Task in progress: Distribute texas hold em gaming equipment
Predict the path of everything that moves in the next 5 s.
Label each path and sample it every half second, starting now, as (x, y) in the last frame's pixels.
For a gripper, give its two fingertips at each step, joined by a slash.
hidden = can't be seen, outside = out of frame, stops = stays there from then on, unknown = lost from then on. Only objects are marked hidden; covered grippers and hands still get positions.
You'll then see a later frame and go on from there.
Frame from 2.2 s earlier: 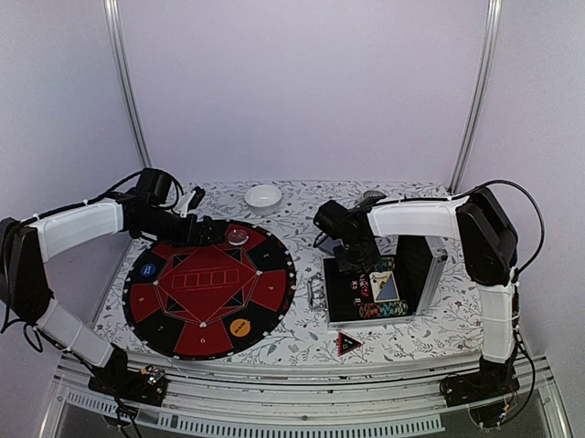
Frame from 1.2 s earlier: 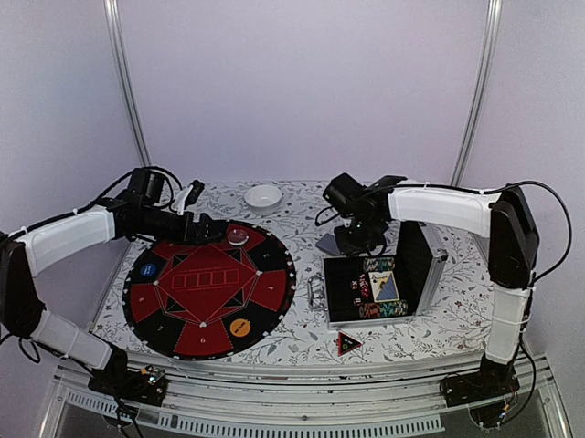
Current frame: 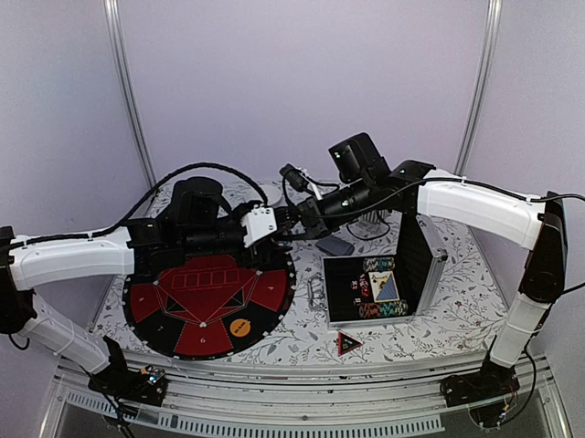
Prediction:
stack of black poker chips: (286, 220) (285, 221) (284, 220) (278, 226) (269, 235) hidden hidden hidden hidden hidden hidden
robot's left gripper: (283, 218)/(290, 249) (284, 218)/(291, 249) (284, 225)/(288, 244) (282, 230)/(286, 248) (241, 222)/(251, 232) (192, 238)/(204, 238) (213, 233)/(224, 234) (182, 242)/(193, 241) (158, 257)/(170, 253) stops
robot's right gripper: (277, 238)/(281, 237) (276, 236)/(279, 236) (275, 234)/(279, 234) (277, 232)/(287, 231) (297, 231)/(312, 231) (313, 233)/(330, 231) (318, 234)/(334, 232) (319, 235)/(336, 233) stops

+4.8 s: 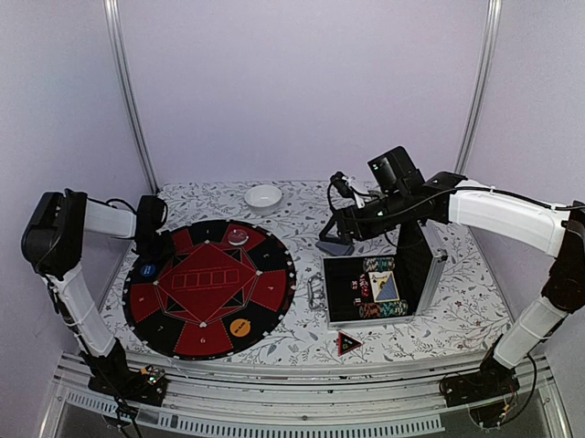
robot's left gripper: (157, 258)/(168, 253) (160, 259)/(171, 254) (160, 259)/(171, 254) (160, 257)/(171, 252) (160, 257)/(171, 252) (159, 258)/(172, 252) (157, 258)/(180, 247) (154, 247)/(181, 236) (158, 239)/(175, 232) (150, 233)/(150, 233) (160, 246)/(160, 246)

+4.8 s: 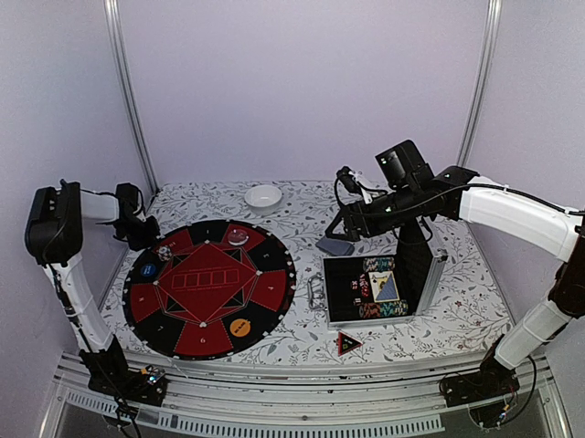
robot's left gripper: (157, 242)/(157, 242) (162, 247)/(162, 247) (161, 247)/(161, 247) (137, 204)/(152, 199) (142, 190)/(162, 186) (147, 193)/(167, 189) stops
robot's right gripper: (327, 234)/(344, 231) (327, 234)/(344, 231) (330, 235)/(348, 231) (349, 251)/(371, 245) (360, 260)/(375, 254) (363, 265)/(375, 259) (360, 266)/(370, 261) (365, 265)/(376, 260) stops

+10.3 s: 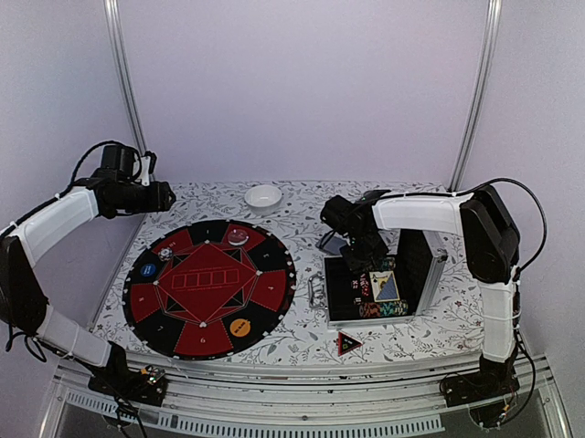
stack of black poker chips: (369, 265) (369, 265) (369, 265) (369, 265) (369, 265) (357, 260) (322, 247) (287, 233) (291, 230) stops
robot's left gripper: (155, 202)/(175, 199) (155, 202)/(175, 199) (155, 202)/(176, 199) (155, 202)/(176, 200) (155, 202)/(176, 200) (162, 189)/(182, 189) (252, 193)/(269, 242) (288, 211)/(299, 258) (288, 216)/(296, 248) (288, 219)/(295, 247) (288, 224)/(292, 243)
robot's right gripper: (360, 266)/(374, 259) (361, 266)/(375, 259) (362, 265)/(378, 256) (362, 266)/(376, 259) (364, 267)/(374, 263) (365, 254)/(374, 251) (327, 213)/(335, 212) (290, 230)/(296, 229) (286, 234)/(291, 233) stops

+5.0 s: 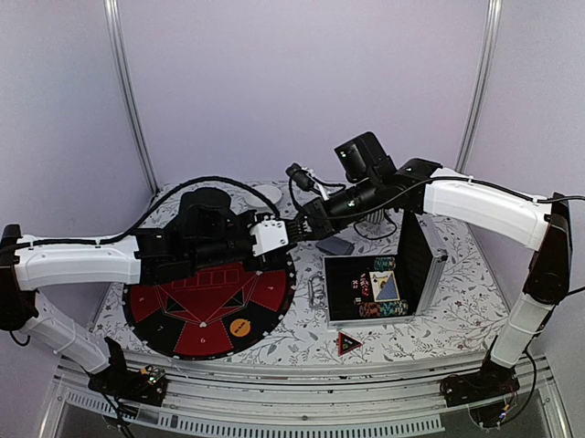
stack of black poker chips: (294, 229) (285, 235) (261, 255) (251, 279) (253, 299) (257, 304) stops
robot's left gripper: (288, 224)/(292, 243) (283, 230)/(288, 248) (261, 245)/(268, 260) (240, 279)/(250, 289) (249, 300)/(258, 310) (252, 304)/(261, 314) (250, 304)/(265, 316) (244, 288)/(268, 309) (253, 250)/(278, 272) stops
robot's right gripper: (283, 238)/(289, 236) (280, 237)/(291, 234) (288, 230)/(312, 227) (309, 228)/(336, 224) (316, 240)/(344, 235) (317, 240)/(346, 234) (318, 242)/(346, 235) (330, 239)/(361, 231) (340, 286)/(362, 277) (357, 310)/(375, 302) (362, 316)/(376, 309)

